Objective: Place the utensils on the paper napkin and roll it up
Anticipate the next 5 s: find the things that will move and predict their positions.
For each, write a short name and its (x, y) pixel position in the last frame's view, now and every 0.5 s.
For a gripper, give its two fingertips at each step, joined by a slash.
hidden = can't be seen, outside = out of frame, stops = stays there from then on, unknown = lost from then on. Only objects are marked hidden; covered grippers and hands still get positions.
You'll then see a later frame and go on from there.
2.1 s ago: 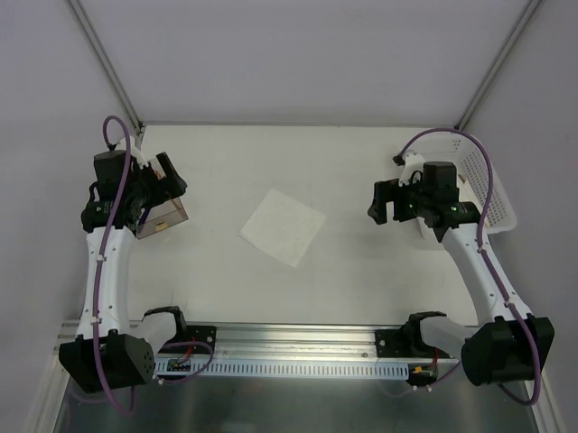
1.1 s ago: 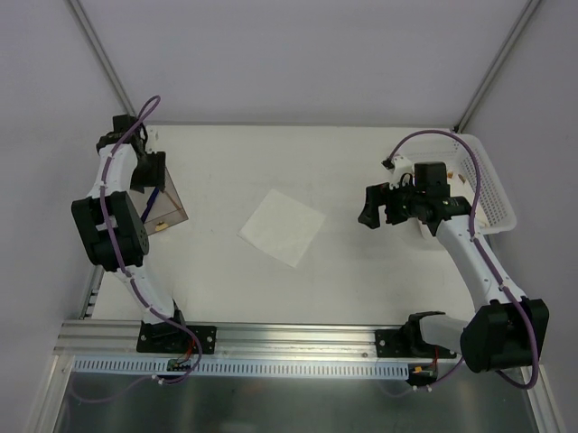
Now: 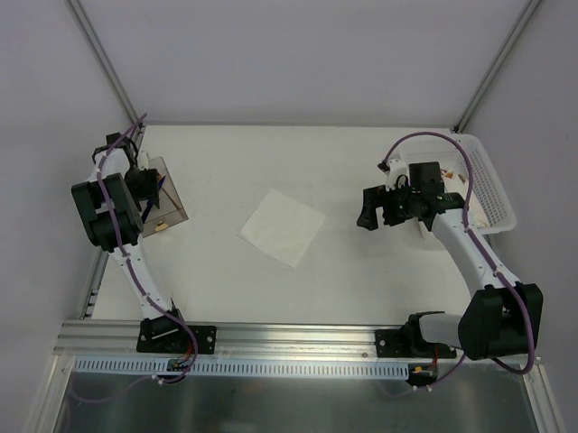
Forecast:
blue knife: (153, 200) (151, 202) (149, 195) (154, 177) (181, 156) (266, 192) (280, 206) (279, 208) (277, 208) (276, 213) (276, 215)
robot's left gripper: (142, 209)/(158, 206) (150, 208)/(154, 207) (150, 204)/(154, 204) (146, 182)/(150, 181) (181, 154)/(185, 153) (265, 194)/(269, 194) (282, 208)/(285, 207) (280, 211)/(283, 210) (277, 211)/(280, 210) (276, 218)/(280, 217) (276, 221)/(279, 221)

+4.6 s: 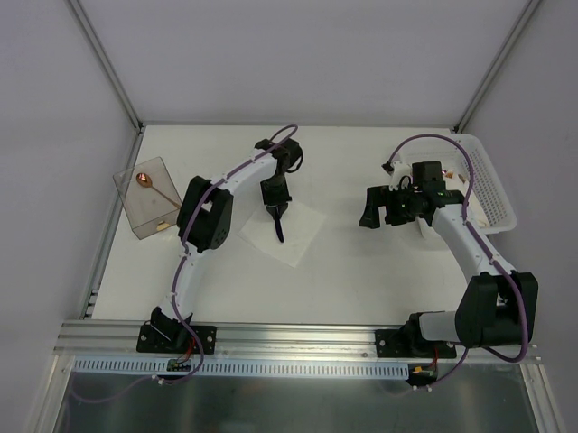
copper spoon: (160, 192) (160, 192) (160, 192) (160, 192) (160, 192) (160, 192) (160, 192) (160, 192) (161, 193) (158, 185) (170, 171)
robot's left gripper: (276, 218)/(279, 217) (275, 221)/(279, 221) (275, 221)/(279, 221) (272, 222)/(281, 221) (263, 200)/(282, 196) (159, 177)/(173, 166) (156, 192)/(165, 181) (158, 197)/(165, 187) (156, 197)/(161, 191) (160, 198)/(160, 198) (151, 159)/(152, 158)

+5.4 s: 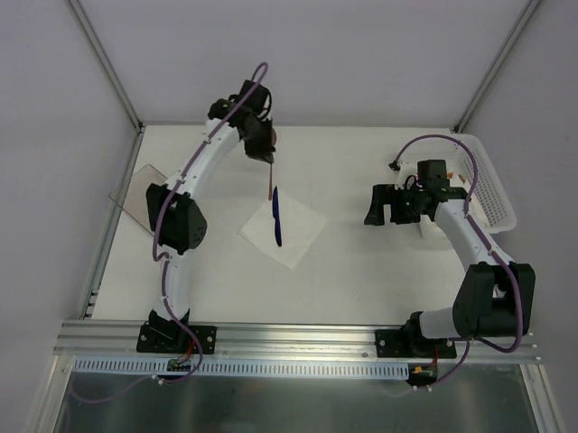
copper spoon: (271, 165) (292, 202) (286, 213) (282, 215) (282, 215) (282, 215) (282, 215) hidden hidden (282, 215) (282, 215)
robot's left gripper: (271, 161)/(272, 161) (293, 197)/(294, 197) (287, 209)/(288, 209) (283, 212)/(283, 212) (282, 212)/(284, 212) (282, 213)/(284, 213) (281, 213)/(285, 212) (288, 201)/(297, 204) (293, 251)/(297, 259) (306, 261)/(308, 271) (303, 259)/(306, 270)

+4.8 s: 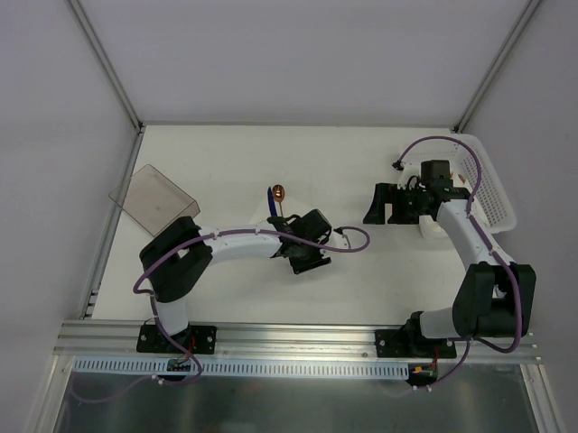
robot's left gripper: (304, 259)/(307, 270) (298, 263)/(301, 273) (298, 270)/(299, 270) (307, 265)/(307, 266) (299, 262)/(302, 271) (295, 266)/(296, 268) (295, 261)/(296, 265) (298, 258)/(301, 266) (298, 263)/(299, 264) (304, 255)/(304, 255) (298, 238)/(298, 238)
robot's right gripper: (365, 221)/(388, 221) (365, 221)/(388, 221) (365, 221)/(388, 221) (365, 221)/(388, 221) (365, 221)/(388, 221) (365, 221)/(388, 221) (365, 221)/(388, 221) (365, 220)/(388, 221) (365, 220)/(388, 221) (365, 220)/(388, 221) (357, 226)/(373, 230)

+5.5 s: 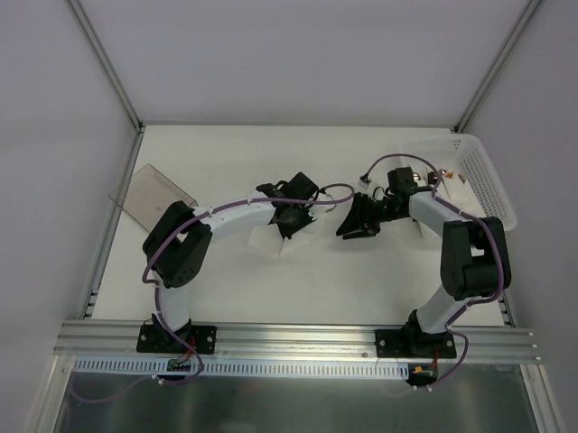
robot's left gripper: (293, 232)/(293, 233) (293, 230)/(294, 232) (291, 228)/(293, 231) (292, 227)/(295, 232) (293, 217)/(298, 222) (288, 254)/(291, 254) (286, 244)/(289, 244) stops
robot's right gripper: (337, 233)/(343, 237) (320, 234)/(322, 236) (303, 235)/(304, 236) (303, 239)/(303, 239) (304, 238)/(304, 238) (302, 238)/(302, 238) (301, 238)/(301, 238) (302, 238)/(302, 238) (310, 231)/(311, 231) (329, 202)/(339, 204) (322, 204)/(331, 207)

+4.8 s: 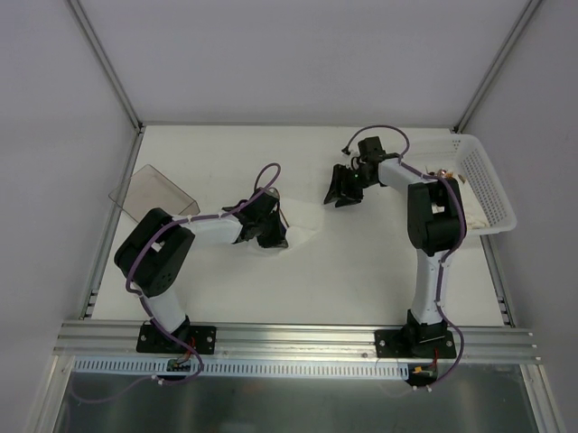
robot's left gripper: (287, 244)/(287, 244) (287, 244)/(287, 244) (287, 244)/(287, 244) (286, 244)/(287, 244) (286, 244)/(287, 243) (286, 244)/(286, 244) (284, 245)/(285, 245) (269, 238)/(276, 237) (258, 230)/(262, 228) (258, 245)/(260, 244) (263, 243)/(266, 242)
robot's right gripper: (326, 202)/(335, 205) (313, 213)/(321, 215) (312, 220)/(319, 225) (309, 212)/(312, 213) (301, 217)/(301, 217) (290, 227)/(290, 227) (286, 235)/(286, 235) (284, 236)/(285, 238) (283, 236)/(283, 236) (281, 236)/(281, 236) (277, 238)/(278, 239)

